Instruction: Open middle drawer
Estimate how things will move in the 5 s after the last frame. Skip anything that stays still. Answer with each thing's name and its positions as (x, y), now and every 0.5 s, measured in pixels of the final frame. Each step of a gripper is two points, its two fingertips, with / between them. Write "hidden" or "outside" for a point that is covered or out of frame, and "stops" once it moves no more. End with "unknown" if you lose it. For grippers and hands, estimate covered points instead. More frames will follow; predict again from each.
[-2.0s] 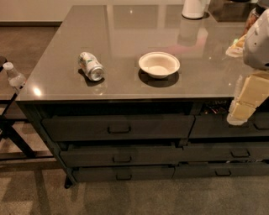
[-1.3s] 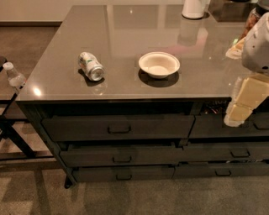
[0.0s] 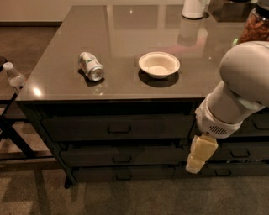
robot gripper: (192, 170)/(198, 113) (183, 186)/(190, 132) (177, 196)/(184, 145) (169, 200)/(177, 152) (159, 199)/(167, 154) (153, 196)/(163, 152) (149, 197)/(159, 155) (142, 189)/(152, 152) (140, 184)/(150, 149) (138, 179)/(148, 147) (138, 176)/(148, 146)

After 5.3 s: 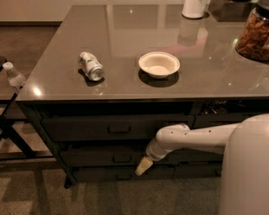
dark gray drawer: (121, 155) (121, 155) (121, 155) (121, 160) (121, 163) (121, 164) (121, 170) (121, 178) (121, 181) stops
robot gripper: (138, 173)/(148, 144) (137, 173)/(148, 145) (136, 174)/(146, 145) (141, 182)/(153, 153) (143, 186)/(155, 156) (144, 191)/(156, 160) (147, 198)/(158, 166) (149, 205)/(162, 171) (153, 210)/(166, 176) (159, 213)/(172, 183) (158, 213)/(171, 183)

